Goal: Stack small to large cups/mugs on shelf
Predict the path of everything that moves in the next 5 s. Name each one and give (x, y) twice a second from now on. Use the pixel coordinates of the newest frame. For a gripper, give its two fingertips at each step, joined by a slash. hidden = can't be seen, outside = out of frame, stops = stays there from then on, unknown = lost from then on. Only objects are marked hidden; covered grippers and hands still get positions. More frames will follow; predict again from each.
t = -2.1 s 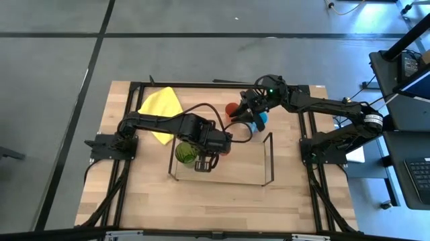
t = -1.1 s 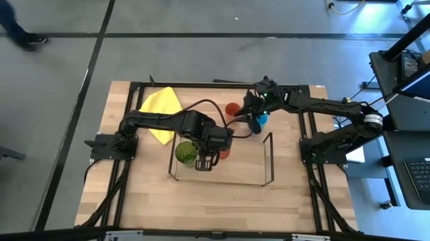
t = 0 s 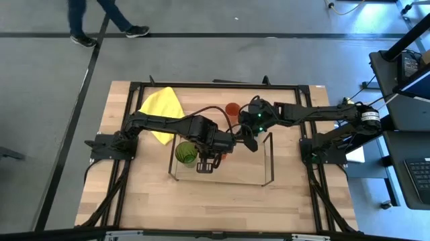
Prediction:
red patterned glass: (217, 152) (215, 155) (215, 157) (215, 159) (216, 161) (216, 163) (216, 165) (216, 169) (215, 168) stops
robot's left gripper: (210, 154)/(210, 154) (206, 159)/(206, 159) (208, 161)/(208, 161) (210, 161)/(210, 162) (211, 161)/(211, 161) (211, 163)/(211, 163) (212, 162)/(212, 165) (214, 162)/(214, 165) (214, 162)/(214, 165) (214, 162)/(214, 164) (211, 166)/(211, 167)
robot's right gripper: (232, 140)/(232, 140) (233, 148)/(233, 148) (225, 154)/(225, 154) (224, 156)/(224, 156) (226, 163)/(226, 162) (226, 163)/(226, 162) (226, 165)/(226, 165) (229, 167)/(229, 167) (225, 171)/(225, 170) (222, 162)/(222, 161) (224, 163)/(224, 163)

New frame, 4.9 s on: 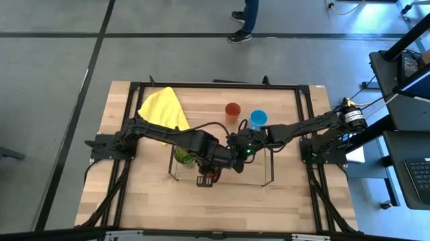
red patterned glass: (212, 168) (213, 167) (212, 167) (211, 165) (211, 160) stops
robot's left gripper: (210, 167)/(210, 169) (212, 163)/(212, 163) (209, 166)/(209, 166) (213, 156)/(213, 156) (212, 159)/(212, 159) (225, 155)/(225, 158) (220, 145)/(221, 151) (218, 143)/(218, 148) (222, 141)/(221, 146) (221, 133)/(221, 138) (221, 131)/(221, 136)
robot's right gripper: (224, 163)/(224, 163) (224, 165)/(224, 164) (224, 165)/(224, 165) (224, 165)/(225, 165) (225, 165)/(225, 165) (224, 158)/(224, 158) (236, 131)/(238, 126) (231, 115)/(232, 108) (233, 118)/(234, 112) (232, 120)/(232, 114) (231, 122)/(232, 116)

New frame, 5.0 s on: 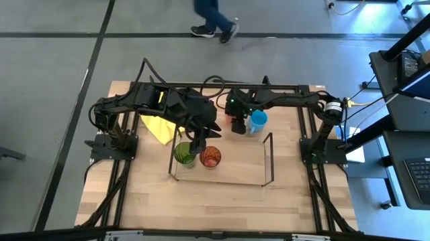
small orange-red cup: (232, 112) (232, 112) hidden (237, 135) (237, 149) (236, 159) (232, 163) (232, 161) stops
robot's left gripper: (221, 131)/(221, 136) (220, 131)/(220, 136) (218, 129)/(218, 134) (218, 132)/(218, 137) (218, 147)/(219, 152) (215, 156)/(216, 162) (216, 158)/(216, 164) stops
robot's right gripper: (231, 122)/(232, 116) (232, 120)/(233, 119) (233, 127)/(233, 127) (238, 141)/(238, 140) (237, 159)/(237, 159) (237, 169)/(237, 169) (234, 172)/(234, 171) (235, 168)/(235, 167) (234, 171)/(233, 168) (230, 171)/(230, 167) (231, 161)/(231, 157)

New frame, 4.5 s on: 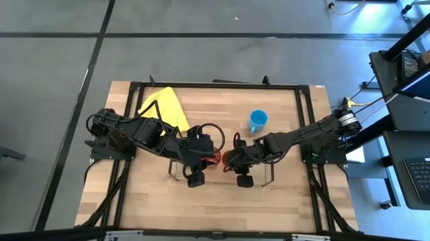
robot's left gripper: (214, 158)/(215, 163) (214, 160)/(214, 165) (219, 167)/(219, 173) (222, 175)/(222, 181) (228, 178)/(227, 185) (232, 177)/(230, 183) (236, 163)/(234, 169) (237, 149)/(236, 154) (238, 138)/(237, 143) stops
robot's right gripper: (230, 171)/(230, 167) (231, 161)/(231, 157) (239, 148)/(240, 145) (235, 135)/(236, 132) (250, 132)/(251, 129) (254, 131)/(255, 128) (257, 121)/(257, 120) (259, 128)/(261, 125) (257, 126)/(258, 122) (257, 130)/(257, 126) (259, 137)/(260, 133)

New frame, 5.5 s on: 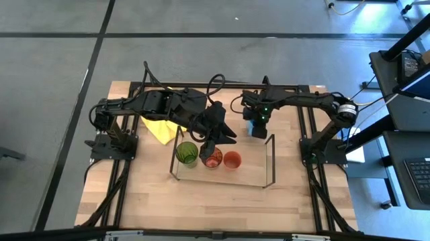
blue mug: (255, 125) (256, 129) (256, 146) (255, 162) (257, 169) (256, 165) stops
robot's left gripper: (236, 137)/(236, 142) (235, 137)/(235, 142) (231, 147)/(230, 153) (228, 164)/(227, 170) (226, 169)/(225, 174) (226, 167)/(225, 173) (228, 163)/(227, 169) (228, 162)/(227, 168) stops
robot's right gripper: (255, 129)/(256, 129) (257, 131)/(257, 131) (257, 150)/(257, 150) (258, 165)/(258, 165) (259, 175)/(259, 175) (260, 173)/(259, 172) stops

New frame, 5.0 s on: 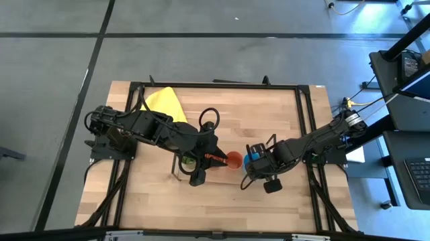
robot's left gripper: (228, 159)/(227, 165) (229, 158)/(229, 164) (219, 186)/(216, 192) (204, 202)/(199, 208) (170, 140)/(165, 145) (146, 121)/(144, 126) (162, 132)/(160, 135) (171, 137)/(170, 140) stops
robot's right gripper: (259, 173)/(258, 171) (243, 160)/(243, 158) (266, 172)/(265, 170) (262, 208)/(260, 206) (302, 153)/(300, 152) (314, 139)/(313, 137) (300, 146)/(299, 145) (286, 160)/(285, 158) (288, 171)/(287, 170) (283, 172)/(282, 171) (283, 172)/(282, 171)

